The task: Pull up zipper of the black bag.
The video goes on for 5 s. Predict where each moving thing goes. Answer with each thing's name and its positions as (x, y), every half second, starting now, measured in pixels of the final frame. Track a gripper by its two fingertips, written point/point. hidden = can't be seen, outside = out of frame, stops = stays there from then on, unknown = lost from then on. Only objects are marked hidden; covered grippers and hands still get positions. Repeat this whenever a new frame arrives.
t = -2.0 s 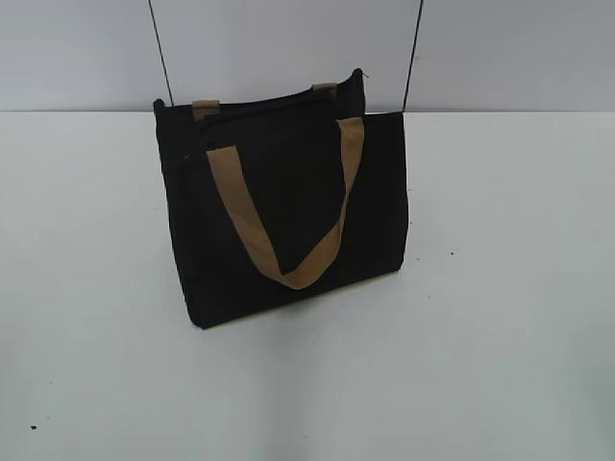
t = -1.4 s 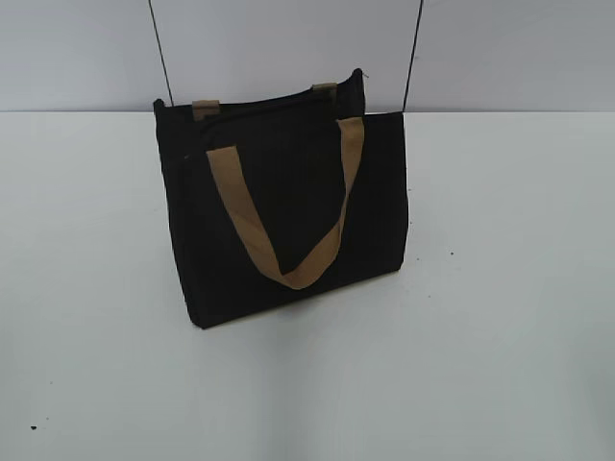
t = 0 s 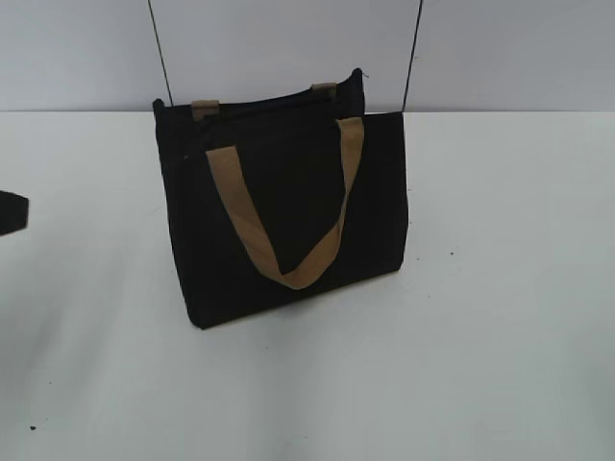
metal zipper pull with ring: hidden hidden hidden hidden hidden hidden (158, 144) (148, 133) (149, 125) stops
robot's left gripper: outside/(24, 211) (89, 203)/(112, 228) (145, 229)/(156, 256) (155, 213)/(165, 237) (186, 226)/(195, 250) (187, 221)/(191, 230) (189, 202)/(190, 204) (170, 184)/(171, 186) (166, 170)/(167, 171) (170, 167)/(171, 169) (170, 167)/(171, 169)
robot's right gripper: outside outside outside outside outside outside outside outside (393, 46)/(414, 25) (163, 100)/(200, 92) (126, 112)/(166, 109)

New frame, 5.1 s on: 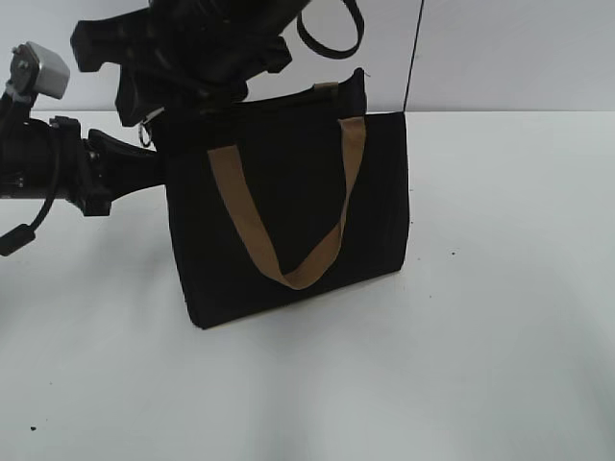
metal zipper pull with ring: (151, 126) (151, 127) (152, 128) (154, 130) (159, 129) (165, 128) (174, 129) (184, 121) (198, 108) (225, 108) (253, 108)
robot's left gripper: (170, 167)/(171, 169) (170, 167)/(171, 169) (171, 167)/(172, 169) (171, 167)/(172, 168) (173, 166)/(174, 167) (170, 167)/(171, 169) (164, 173)/(165, 174) (161, 180)/(162, 181) (155, 187)/(156, 188) (130, 182)/(131, 183) (111, 185)/(112, 186)
robot's right gripper: (126, 115)/(166, 112) (121, 137)/(160, 136) (132, 130)/(171, 128) (130, 135)/(168, 134) (144, 131)/(167, 130) (164, 141)/(165, 141) (181, 138)/(182, 137) (187, 128)/(187, 128) (207, 87)/(207, 87) (221, 88)/(221, 88) (278, 102)/(278, 102)

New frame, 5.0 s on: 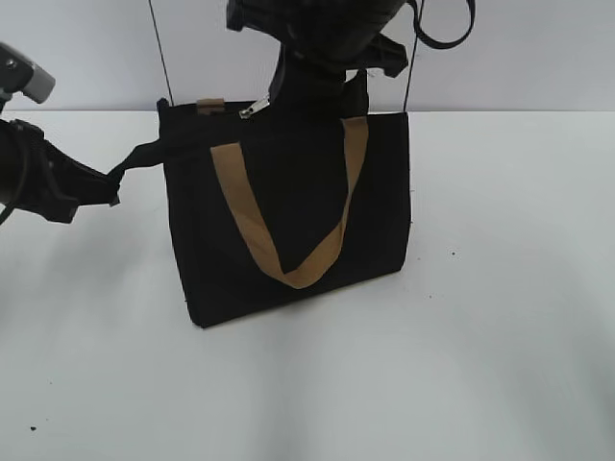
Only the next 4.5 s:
metal zipper pull with ring: (256, 108) (312, 104) (354, 100) (340, 107) stops
robot's left gripper: (109, 188)/(111, 189) (105, 198)/(106, 199) (108, 198)/(109, 199) (85, 165)/(120, 182) outside outside outside stops
robot's right gripper: (280, 102)/(280, 102) (368, 106)/(368, 106) (384, 101)/(385, 101) (333, 79)/(386, 64) (513, 14)/outside outside outside stops

